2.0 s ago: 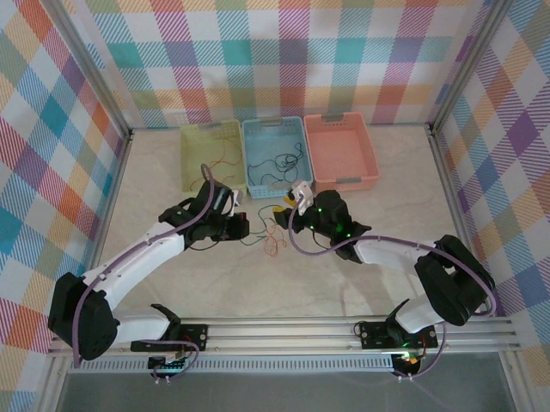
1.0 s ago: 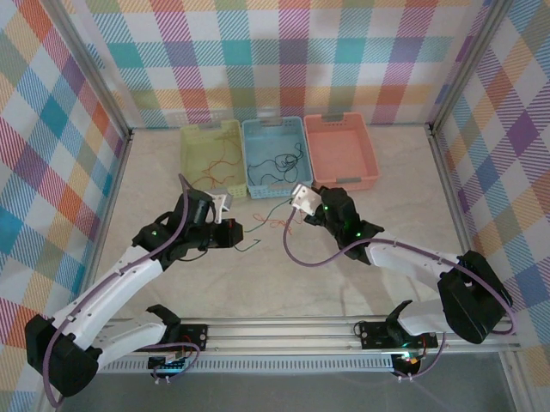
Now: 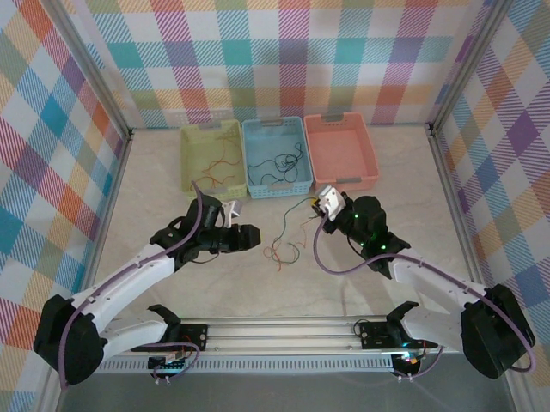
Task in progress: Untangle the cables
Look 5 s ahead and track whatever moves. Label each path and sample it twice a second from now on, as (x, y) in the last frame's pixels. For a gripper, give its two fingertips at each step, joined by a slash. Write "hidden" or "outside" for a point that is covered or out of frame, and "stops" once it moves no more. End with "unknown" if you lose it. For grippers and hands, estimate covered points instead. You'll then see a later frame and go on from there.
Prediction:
green cable: (290, 232) (284, 225) (283, 221) (282, 220) (288, 224) (292, 225) (295, 225) (296, 224) (294, 224) (294, 221) (306, 192)
orange cable: (284, 245) (292, 236) (291, 231) (291, 230) (304, 228) (305, 241) (302, 258) (303, 256) (303, 256) (305, 256) (299, 256)
robot's left gripper: (250, 240)/(262, 238) (264, 254)/(279, 250) (261, 261)/(277, 252) (268, 250)/(279, 242) (257, 256)/(258, 255) (238, 250)/(241, 249) (241, 252)/(261, 250) (308, 236)/(328, 241) (311, 227)/(331, 234) (322, 222)/(323, 222) (287, 239)/(287, 240)
robot's right gripper: (314, 198)/(314, 198) (313, 197)/(314, 196) (315, 193)/(315, 192) (314, 194)/(315, 194) (337, 185)/(337, 185) (342, 194)/(343, 194) (335, 194)/(336, 194) (330, 200)/(330, 200) (329, 201)/(329, 201) (330, 199)/(331, 200) (347, 179)/(348, 180)

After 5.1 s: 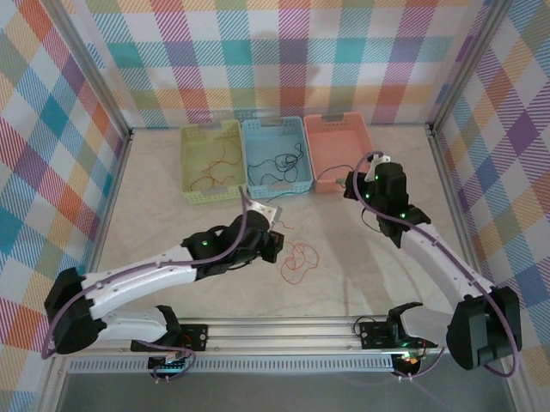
green cable: (309, 185) (323, 153) (332, 137) (334, 143) (337, 152) stops
orange cable: (297, 257) (276, 263) (263, 267) (263, 267) (263, 267) (263, 248) (255, 188) (221, 99) (200, 124) (208, 159) (211, 165)
robot's left gripper: (280, 237)/(281, 237) (255, 237)/(255, 237) (246, 237)/(247, 237) (245, 237)/(245, 237) (243, 235)/(244, 236) (249, 208)/(250, 208) (238, 141)/(239, 141) (189, 45)/(190, 45) (172, 52)/(173, 51) (204, 156)/(209, 153) (159, 203)/(186, 189)
robot's right gripper: (350, 174)/(351, 174) (379, 120)/(379, 120) (384, 124)/(385, 124) (380, 142)/(380, 142) (365, 148)/(373, 154) (359, 156)/(369, 162) (325, 186)/(336, 187) (317, 200)/(327, 200) (317, 200)/(327, 201) (316, 201)/(326, 201) (328, 190)/(348, 188)

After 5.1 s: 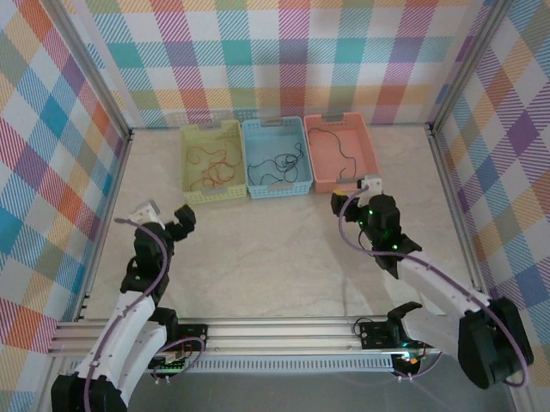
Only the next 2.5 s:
robot's left gripper: (156, 219)/(184, 206) (164, 221)/(193, 214) (173, 208)/(202, 205) (177, 204)/(206, 203) stops
robot's right gripper: (338, 191)/(362, 189) (364, 211)/(393, 211) (370, 201)/(397, 202) (366, 194)/(395, 194) stops

